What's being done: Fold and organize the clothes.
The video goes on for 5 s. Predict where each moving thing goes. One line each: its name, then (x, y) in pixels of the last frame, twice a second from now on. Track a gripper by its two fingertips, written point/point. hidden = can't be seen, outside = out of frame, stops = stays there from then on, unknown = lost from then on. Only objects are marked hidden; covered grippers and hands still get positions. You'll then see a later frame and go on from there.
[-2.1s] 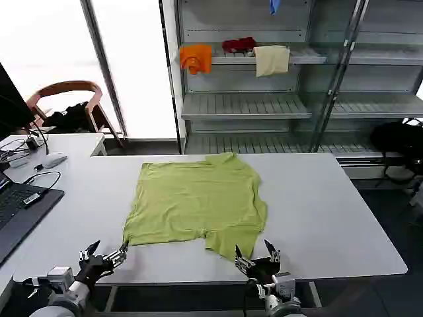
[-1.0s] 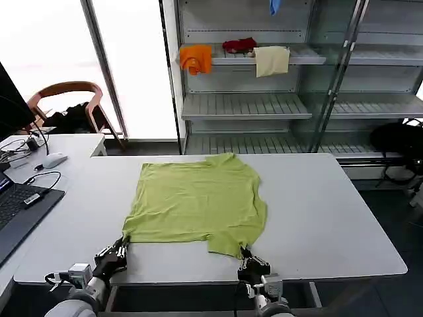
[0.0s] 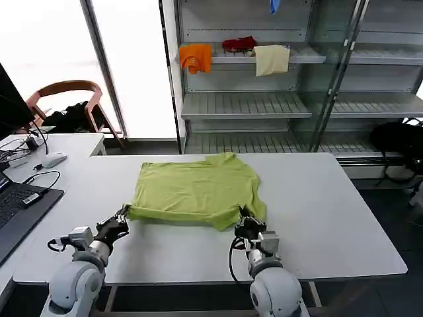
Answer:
green T-shirt: (200, 191) (199, 189) (198, 188) (198, 188) (198, 188) (198, 188) (198, 188) (200, 189) (205, 201) (207, 208) (208, 211)
robot's left gripper: (126, 206)/(126, 206) (128, 201)/(129, 201) (119, 202)/(140, 199) (112, 193)/(134, 190) (116, 204)/(138, 202) (123, 208)/(137, 207) (131, 210)/(132, 210) (126, 208)/(126, 208) (113, 222)/(113, 222) (107, 233)/(130, 234) (126, 222)/(127, 222)
robot's right gripper: (240, 201)/(240, 201) (236, 185)/(236, 185) (225, 181)/(246, 177) (236, 173)/(257, 170) (251, 193)/(272, 191) (255, 201)/(266, 199) (257, 204)/(257, 204) (262, 205)/(262, 205) (263, 220)/(263, 220) (264, 236)/(264, 236) (264, 239)/(264, 239)

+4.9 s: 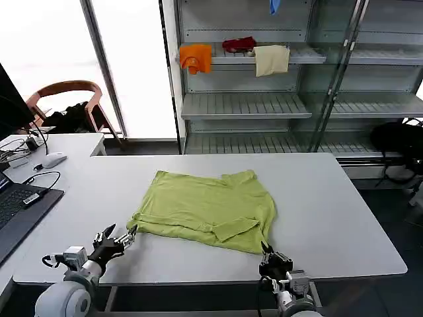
green T-shirt: (208, 211) (208, 211) (203, 214) (199, 217) (180, 231) (177, 234) stops
robot's left gripper: (114, 224)/(136, 224) (133, 220)/(133, 220) (135, 220)/(135, 220) (122, 231)/(122, 231) (94, 259)/(94, 259) (73, 262)/(100, 258) (76, 219)/(101, 215) (94, 194)/(116, 192) (102, 199)/(122, 198) (112, 200)/(118, 200) (119, 203)/(119, 203)
robot's right gripper: (263, 239)/(263, 239) (263, 239)/(263, 239) (263, 238)/(263, 238) (257, 240)/(257, 240) (252, 249)/(252, 249) (239, 255)/(263, 248) (233, 214)/(257, 209) (214, 184)/(235, 180) (216, 181)/(235, 177) (223, 183)/(229, 181) (223, 185)/(223, 185)

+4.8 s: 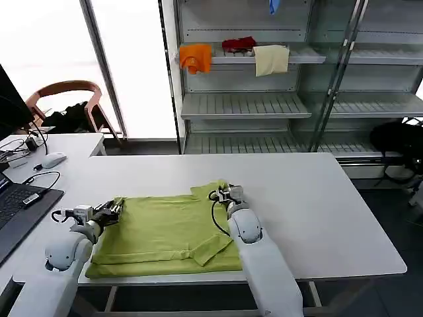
green T-shirt: (175, 234) (174, 233) (173, 233) (172, 238) (170, 243) (171, 247) (172, 249) stops
robot's left gripper: (118, 202)/(119, 202) (120, 203)/(120, 203) (116, 193)/(116, 193) (113, 201)/(113, 201) (104, 214)/(104, 214) (103, 221)/(103, 221) (106, 229)/(106, 229) (102, 232)/(102, 232) (91, 226)/(115, 232) (81, 236)/(107, 234) (82, 247)/(107, 242)
robot's right gripper: (224, 184)/(224, 184) (222, 184)/(222, 184) (212, 178)/(212, 178) (220, 192)/(220, 192) (228, 210)/(228, 210) (233, 214)/(233, 214) (235, 221)/(235, 221) (234, 227)/(234, 227) (232, 224)/(255, 216) (241, 195)/(265, 191) (246, 189)/(270, 186)

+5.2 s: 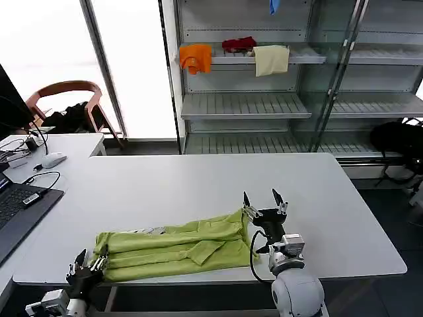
green T-shirt: (172, 250) (172, 250) (169, 248) (139, 242) (108, 235) (125, 237) (140, 239) stops
robot's left gripper: (88, 247)/(103, 244) (97, 248)/(97, 248) (93, 240)/(93, 240) (66, 220)/(66, 220) (41, 195)/(41, 195) (100, 202)/(100, 202) (151, 215)/(151, 215) (158, 218)/(180, 228) (167, 223)/(190, 234) (103, 218)/(128, 219) (91, 231)/(114, 227)
robot's right gripper: (246, 189)/(270, 186) (247, 189)/(271, 186) (249, 189)/(274, 186) (255, 189)/(280, 188) (262, 191)/(287, 189) (265, 195)/(290, 194) (269, 197)/(293, 197) (264, 197)/(288, 197) (255, 200)/(279, 198) (250, 201)/(273, 198) (249, 202)/(273, 198)

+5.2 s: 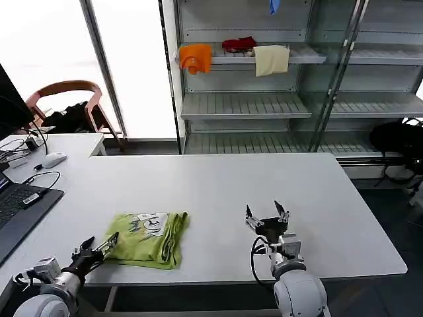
green T-shirt: (141, 240) (143, 239) (143, 238) (107, 228) (67, 215) (82, 218) (119, 224) (131, 226) stops
robot's left gripper: (94, 234)/(114, 230) (114, 234)/(115, 234) (114, 231)/(114, 231) (86, 214)/(86, 214) (30, 190)/(30, 190) (83, 204)/(83, 204) (153, 227)/(154, 228) (150, 200)/(159, 208) (153, 197)/(162, 206) (143, 190)/(163, 206) (108, 188)/(135, 194)
robot's right gripper: (249, 202)/(273, 198) (251, 203)/(275, 199) (253, 202)/(277, 198) (255, 201)/(279, 198) (257, 202)/(280, 199) (267, 208)/(290, 205) (268, 207)/(292, 205) (264, 209)/(288, 207) (266, 210)/(290, 207) (258, 209)/(281, 206) (197, 215)/(218, 214)

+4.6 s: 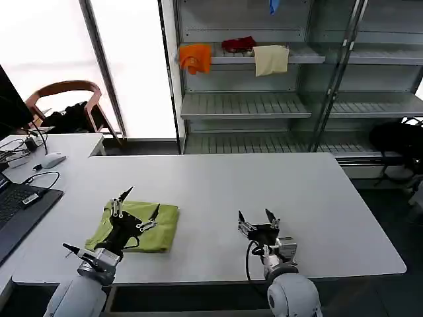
green T-shirt: (133, 227) (133, 227) (133, 226) (133, 226) (133, 226) (151, 222) (178, 221) (195, 222) (198, 222) stops
robot's left gripper: (140, 189)/(161, 205) (100, 191)/(127, 194) (93, 198)/(118, 196) (99, 199)/(123, 197) (104, 201)/(128, 198) (101, 202)/(125, 199) (104, 201)/(128, 199) (106, 203)/(130, 200) (107, 202)/(131, 200) (106, 204)/(130, 201) (103, 204)/(125, 201)
robot's right gripper: (250, 208)/(273, 206) (186, 218)/(206, 218) (162, 229)/(183, 228) (162, 230)/(162, 230) (165, 226)/(165, 226) (175, 212)/(175, 212) (202, 204)/(202, 204) (217, 208)/(235, 212) (225, 207)/(243, 210) (247, 200)/(268, 200) (278, 192)/(302, 188)

